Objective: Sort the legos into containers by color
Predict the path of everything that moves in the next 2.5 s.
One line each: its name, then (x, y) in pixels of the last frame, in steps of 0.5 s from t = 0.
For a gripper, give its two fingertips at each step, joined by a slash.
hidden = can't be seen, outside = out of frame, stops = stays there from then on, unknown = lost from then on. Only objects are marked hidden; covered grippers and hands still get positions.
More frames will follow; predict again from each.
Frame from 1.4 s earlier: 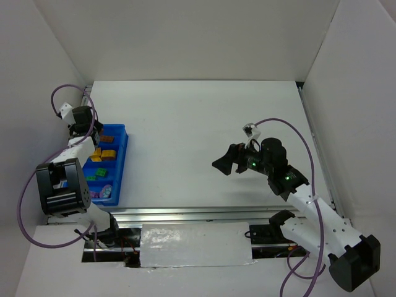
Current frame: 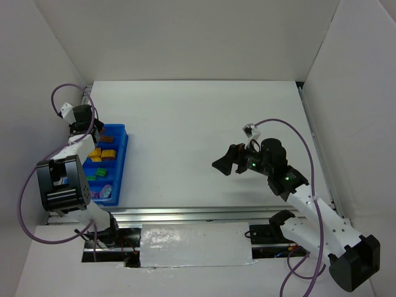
small brown lego piece: (101, 131) hidden (100, 142) hidden (100, 142) (100, 142)
robot's left gripper: (91, 129)/(96, 123) (90, 139)/(100, 125) (78, 108)/(93, 92) (96, 133)/(117, 125) (76, 163)/(99, 153) (58, 173)/(83, 162)
robot's right gripper: (213, 163)/(227, 158) (213, 164)/(227, 159) (216, 162)/(230, 158) (246, 151)/(264, 148) (287, 156)/(310, 159) (306, 170)/(328, 172)

